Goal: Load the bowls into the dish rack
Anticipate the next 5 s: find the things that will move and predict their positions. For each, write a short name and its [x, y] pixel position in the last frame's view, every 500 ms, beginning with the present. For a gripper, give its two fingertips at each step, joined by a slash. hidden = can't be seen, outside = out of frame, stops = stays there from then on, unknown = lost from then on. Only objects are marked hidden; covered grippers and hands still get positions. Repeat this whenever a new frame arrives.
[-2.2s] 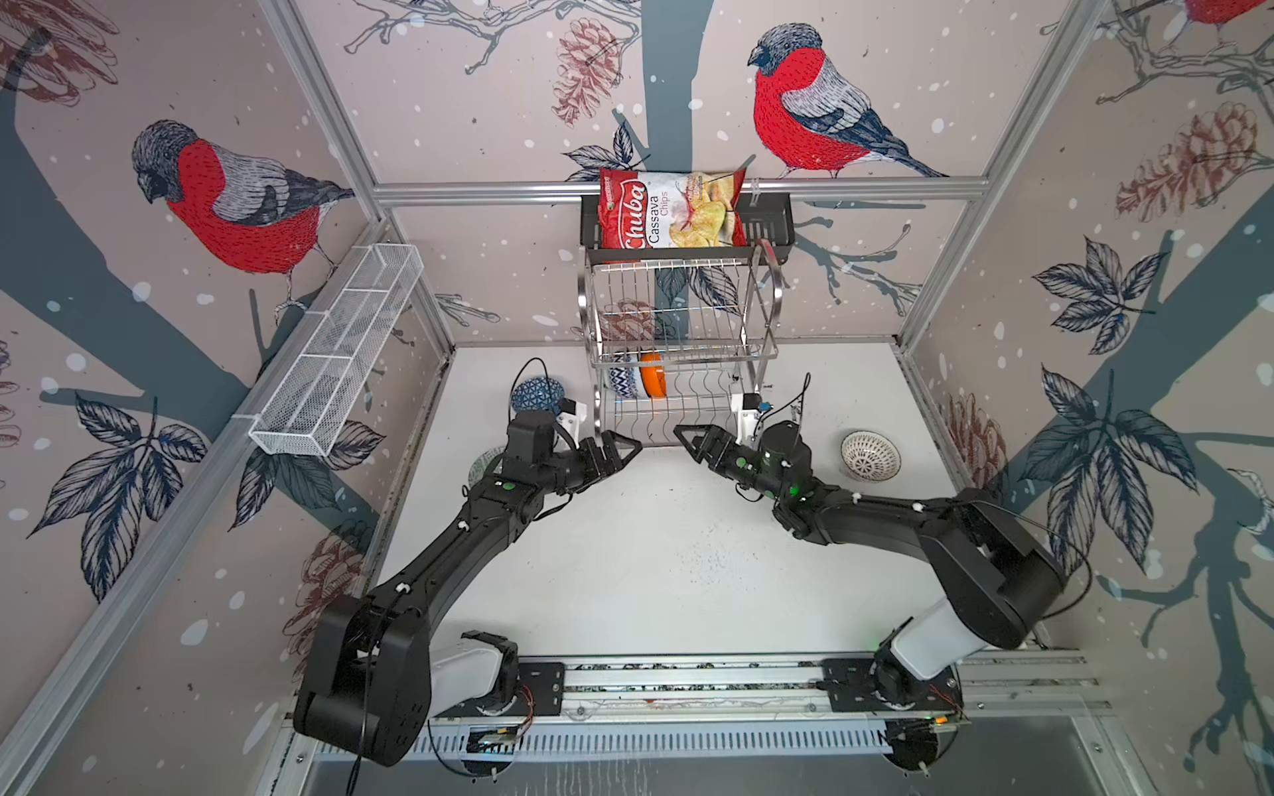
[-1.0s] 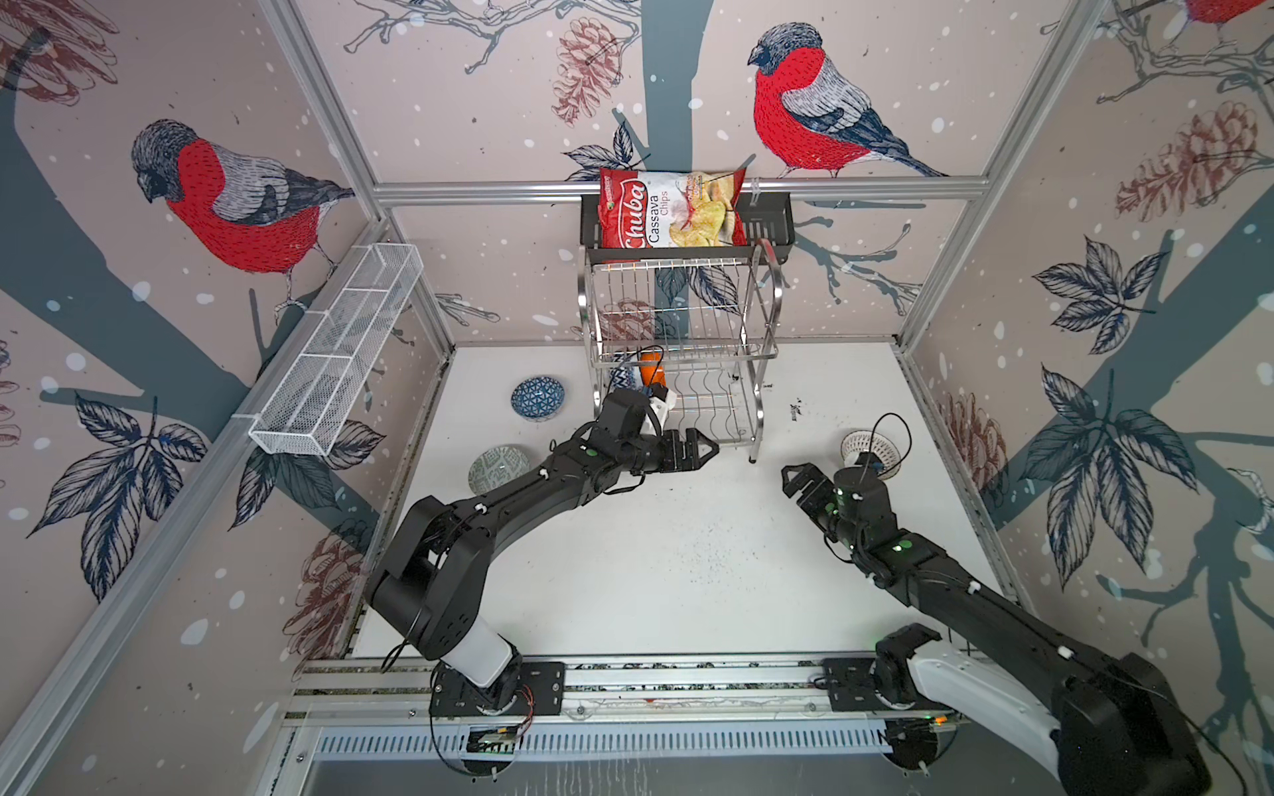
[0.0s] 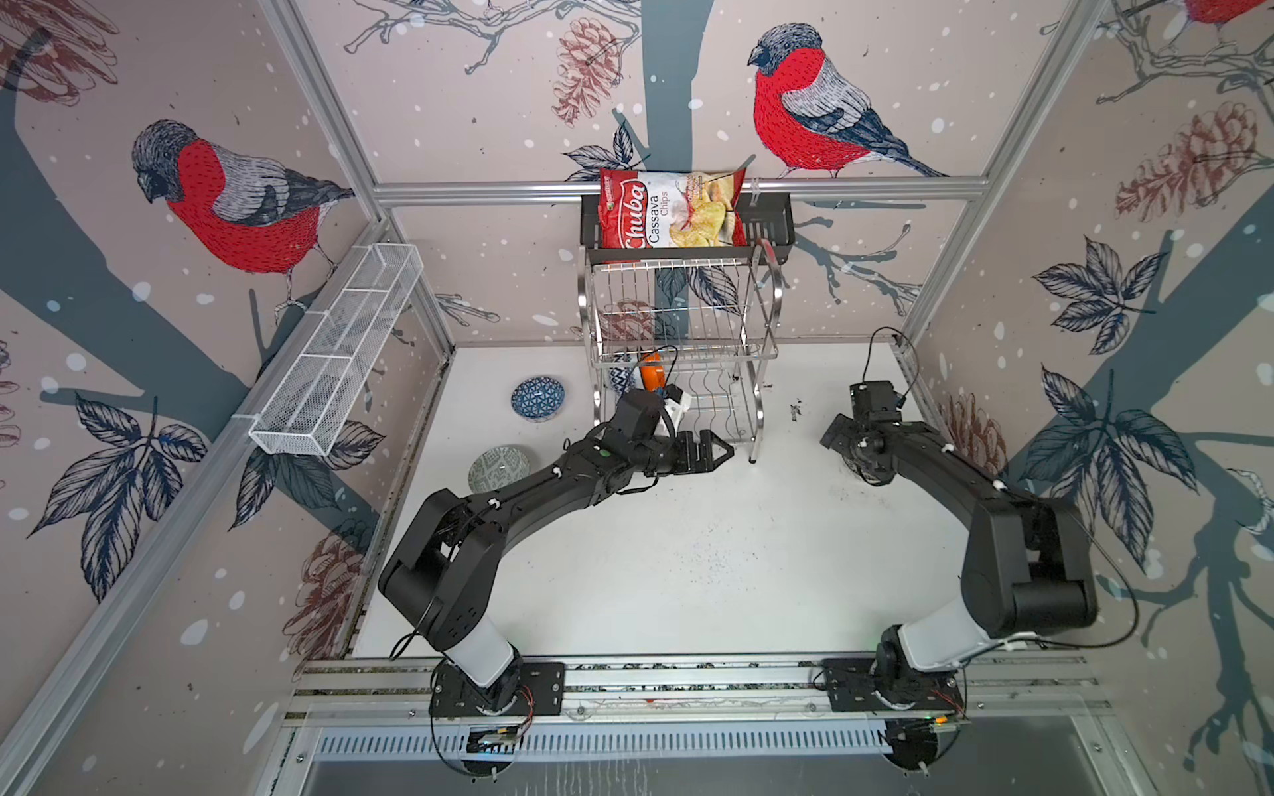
white bowl with brown pattern: [870, 454] [871, 457] [875, 463] [860, 469] [822, 476] [785, 478] [749, 460] [713, 442] [685, 427] [678, 411] [668, 387]
robot's left gripper: [697, 457]/[733, 452] [687, 463]/[723, 459] [685, 466]/[722, 462] [673, 459]/[710, 454] [647, 458]/[683, 451] [629, 460]/[664, 450] [625, 461]/[658, 448] [619, 456]/[652, 443] [614, 450]/[647, 436] stops
robot's right gripper: [835, 438]/[876, 463] [832, 447]/[858, 459] [837, 456]/[847, 460] [832, 451]/[836, 453] [789, 458]/[792, 460] [761, 462]/[764, 464] [736, 450]/[739, 451] [704, 431]/[706, 431] [682, 418]/[683, 418] [677, 401]/[678, 401] [672, 377]/[673, 378]

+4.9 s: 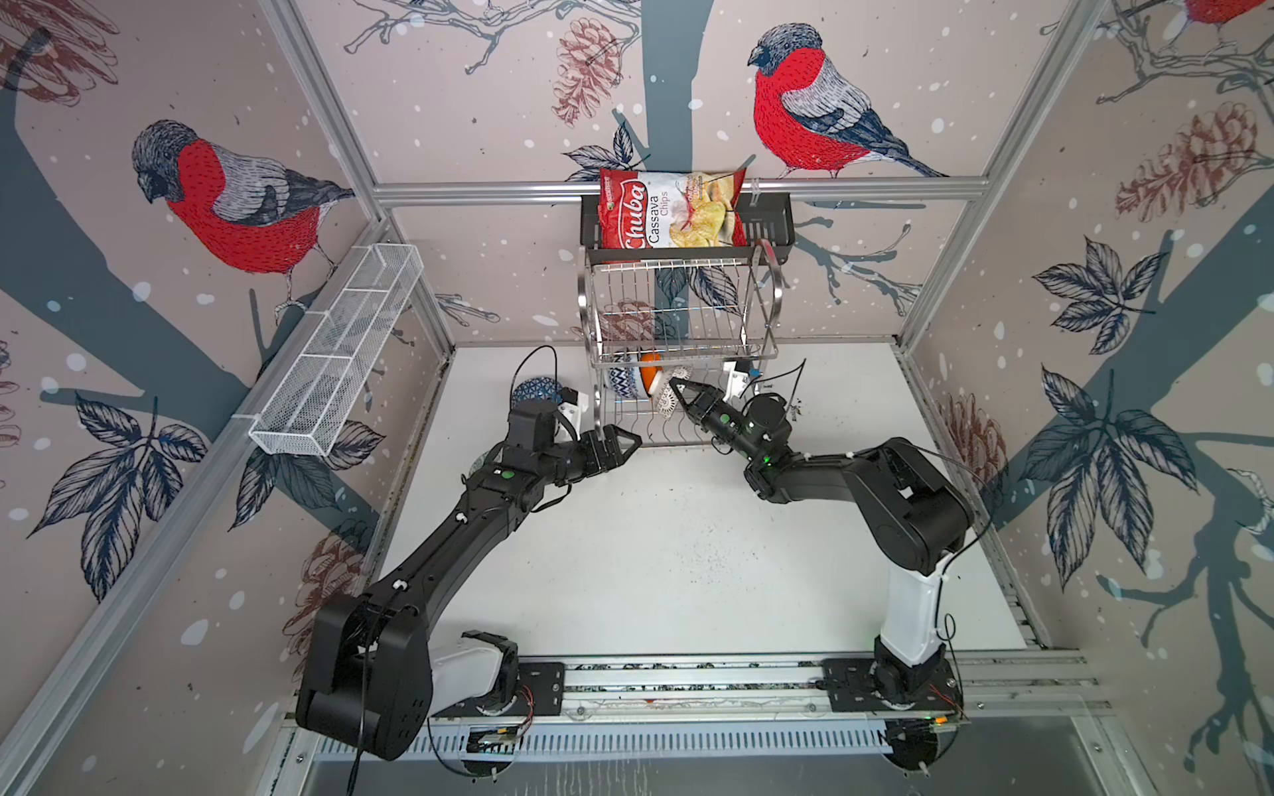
robot's right gripper: [672, 380]/[672, 381] [671, 364]/[672, 366] [673, 362]/[674, 364] [671, 361]/[672, 362] [664, 357]/[665, 359] [663, 357]/[664, 358] [662, 358]/[663, 359] [667, 357]/[668, 359] [666, 354]/[668, 357] [665, 359]/[668, 363] [668, 365]/[671, 370]

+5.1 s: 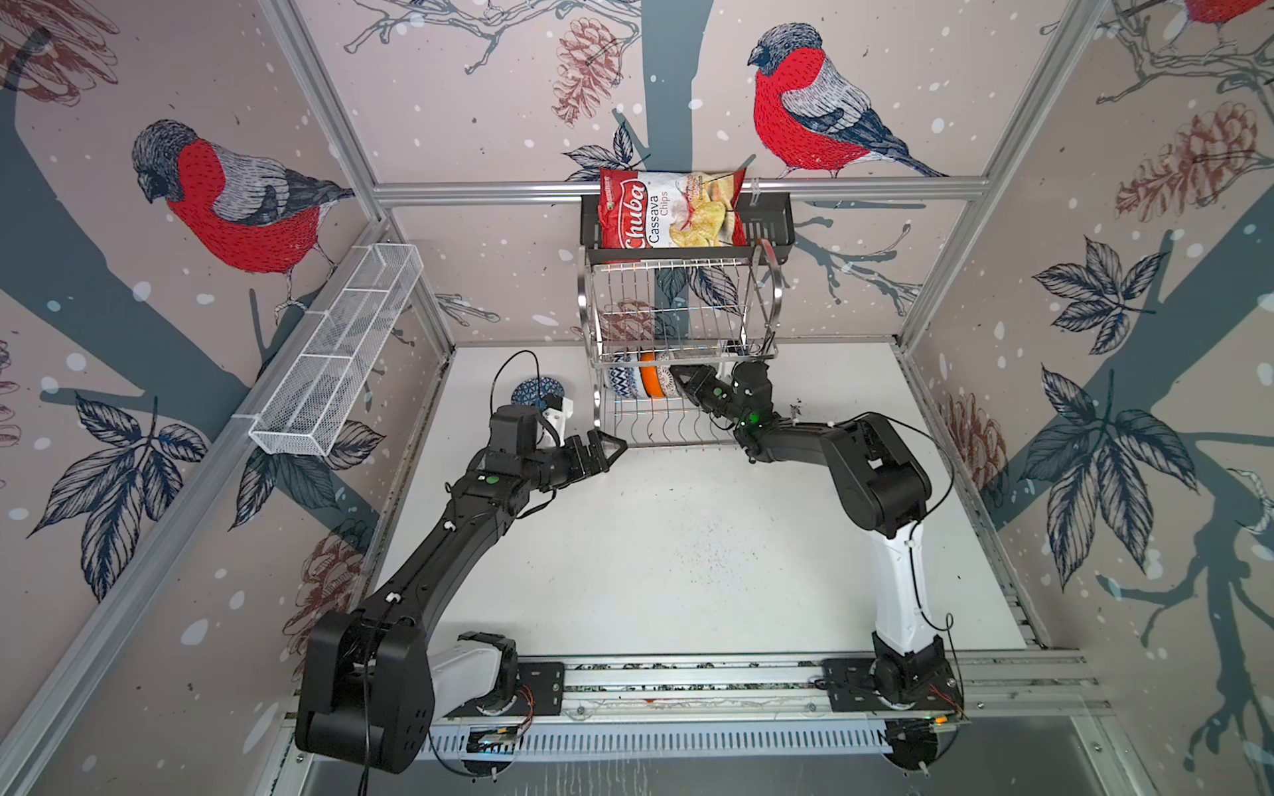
grey-green patterned bowl: [502, 472] [502, 472] [502, 472] [502, 472] [502, 472] [502, 472] [502, 472] [502, 472] [498, 475] [511, 481] [571, 503]
robot's left gripper: [594, 459]/[625, 445] [594, 460]/[625, 445] [585, 458]/[616, 440] [575, 465]/[607, 441] [550, 457]/[584, 426] [494, 476]/[537, 447] [500, 496]/[542, 469] [508, 487]/[540, 468] [524, 478]/[535, 472] [538, 476]/[544, 473] [603, 501]/[607, 500]
robot's right gripper: [670, 368]/[673, 372] [673, 379]/[676, 383] [672, 390]/[676, 395] [674, 394]/[678, 398] [680, 406]/[688, 410] [682, 426]/[706, 428] [695, 443]/[727, 448] [708, 442]/[746, 453] [719, 437]/[758, 448] [723, 442]/[762, 455] [736, 462]/[772, 477]

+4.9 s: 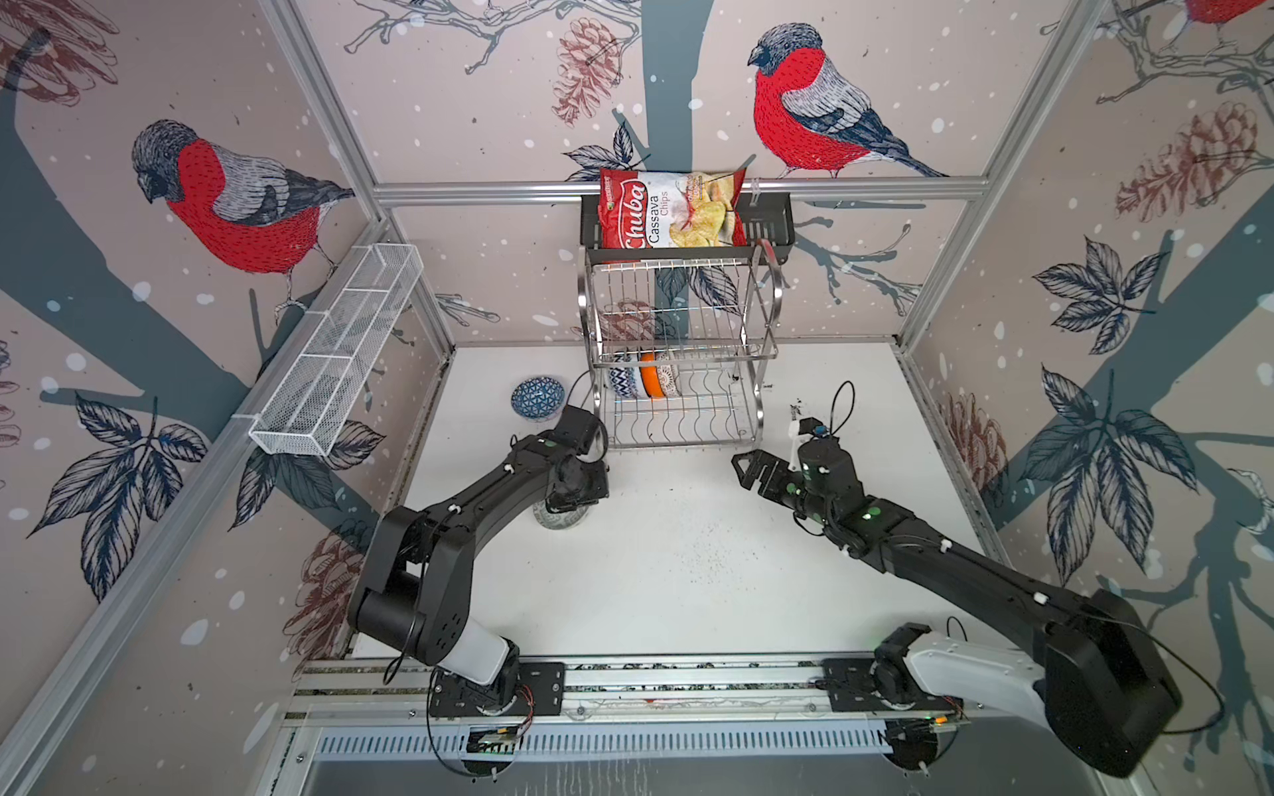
grey-green patterned bowl: [561, 503] [635, 499] [665, 491] [668, 490] [669, 490] [669, 490] [669, 490] [669, 488] [663, 479] [653, 464] [649, 441]
robot's left gripper: [591, 497]/[596, 496] [665, 500]/[668, 500] [690, 497]/[708, 498] [669, 464]/[718, 463] [586, 488]/[633, 471] [557, 526]/[591, 495] [554, 532]/[583, 499] [569, 529]/[595, 496] [564, 508]/[588, 473] [564, 477]/[589, 443] [571, 467]/[597, 436]
robot's right gripper: [734, 459]/[771, 474] [747, 465]/[784, 484] [771, 467]/[809, 489] [759, 453]/[800, 471] [714, 462]/[758, 466] [632, 488]/[669, 479] [620, 500]/[645, 494] [639, 490]/[640, 489] [652, 491]/[655, 490] [634, 459]/[636, 459] [643, 428]/[644, 428]

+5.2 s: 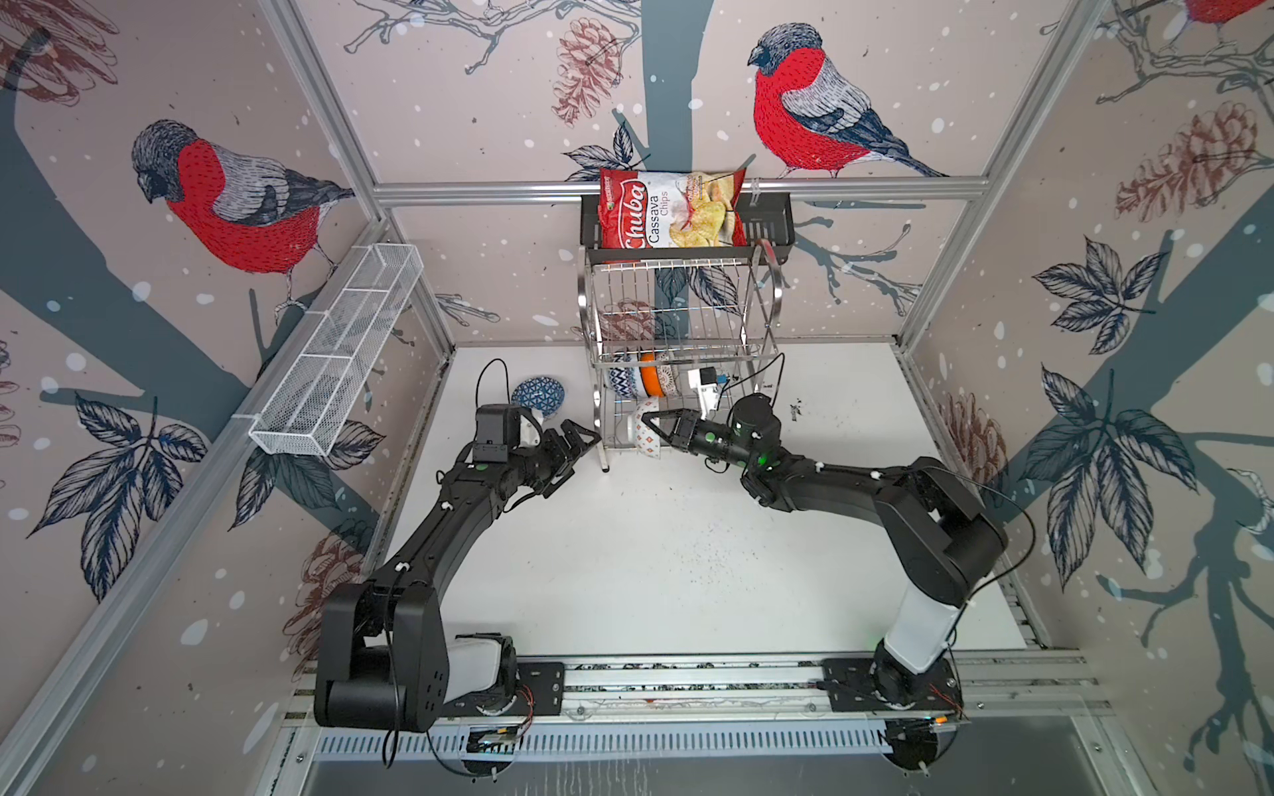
robot's right gripper: [644, 417]/[645, 417] [637, 399]/[637, 400] [630, 396]/[630, 397] [630, 397]/[630, 398] [630, 396]/[630, 398] [632, 399]/[632, 400] [634, 400]/[634, 402] [633, 400]/[633, 402] stops

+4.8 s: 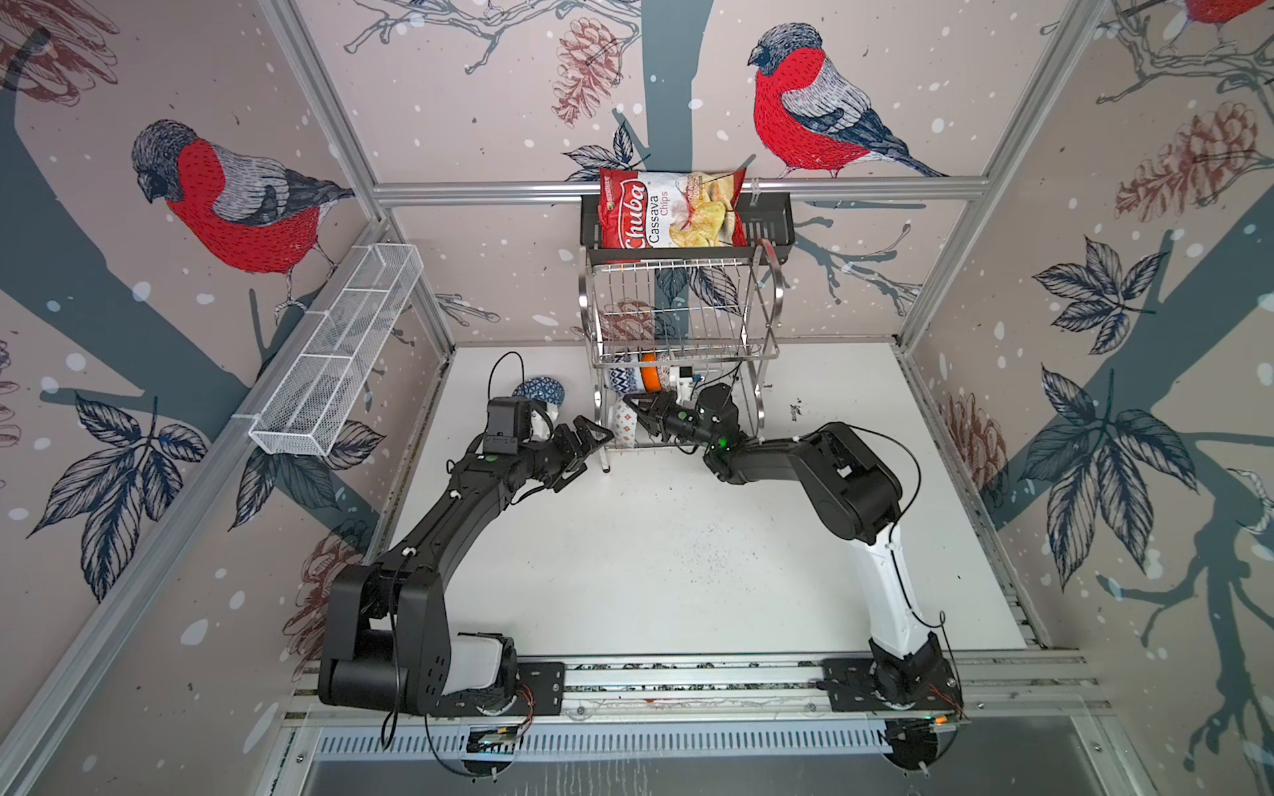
dark blue patterned bowl: [538, 396] [538, 396] [538, 396] [538, 396] [538, 396] [538, 396] [538, 396] [538, 396] [536, 404] [551, 439] [585, 478]
robot's left gripper: [587, 465]/[612, 435] [587, 463]/[612, 433] [587, 463]/[612, 433] [586, 456]/[611, 426] [559, 431]/[586, 401] [529, 422]/[555, 390] [505, 419]/[532, 389] [512, 416]/[524, 406] [519, 419]/[521, 417] [529, 455]/[532, 452] [565, 496]/[568, 494]
robot's right gripper: [624, 398]/[626, 404] [623, 399]/[626, 407] [624, 398]/[627, 409] [624, 392]/[628, 405] [639, 396]/[645, 412] [655, 412]/[669, 429] [682, 404]/[707, 418] [699, 389]/[731, 405] [703, 393]/[735, 410] [704, 414]/[739, 426] [696, 435]/[733, 447]

